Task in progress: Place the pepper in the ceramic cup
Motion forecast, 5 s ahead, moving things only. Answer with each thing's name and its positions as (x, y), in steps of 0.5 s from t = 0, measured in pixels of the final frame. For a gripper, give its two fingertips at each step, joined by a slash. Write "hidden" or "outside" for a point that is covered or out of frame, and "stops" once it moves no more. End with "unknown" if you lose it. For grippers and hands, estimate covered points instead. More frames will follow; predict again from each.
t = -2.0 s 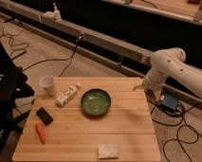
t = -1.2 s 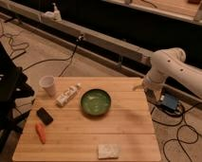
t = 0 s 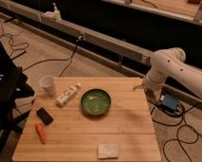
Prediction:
robot's right gripper: (136, 92)/(159, 101) (134, 91)/(157, 98) (114, 94)/(136, 98) (81, 107)/(104, 104) (74, 111)/(97, 107) (68, 109)/(92, 105) (42, 111)/(67, 106) (31, 120)/(56, 113) (34, 121)/(59, 114) (36, 126)/(59, 124) (31, 130)/(54, 126)

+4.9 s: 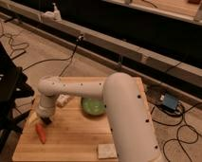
red chili pepper: (41, 133) (39, 134) (36, 135) (35, 136) (38, 128) (46, 115) (49, 107) (53, 99) (54, 89) (51, 78) (49, 72)
robot's right gripper: (32, 129)/(55, 125) (30, 133)/(54, 127) (27, 135)/(45, 130) (35, 133)/(39, 132) (40, 124)/(41, 124) (48, 111)/(49, 111) (54, 101)/(55, 101) (56, 99)/(57, 99) (60, 83)/(62, 83) (54, 68)/(55, 68) (54, 67)/(55, 67)

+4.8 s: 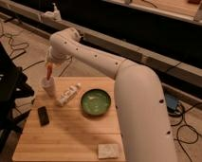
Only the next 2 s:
red chili pepper: (50, 72) (48, 72) (46, 72) (48, 75) (49, 81)
robot's right gripper: (54, 67)/(55, 67) (55, 65)/(56, 66) (50, 68)/(52, 68) (46, 69)/(59, 71) (42, 73)/(62, 74)

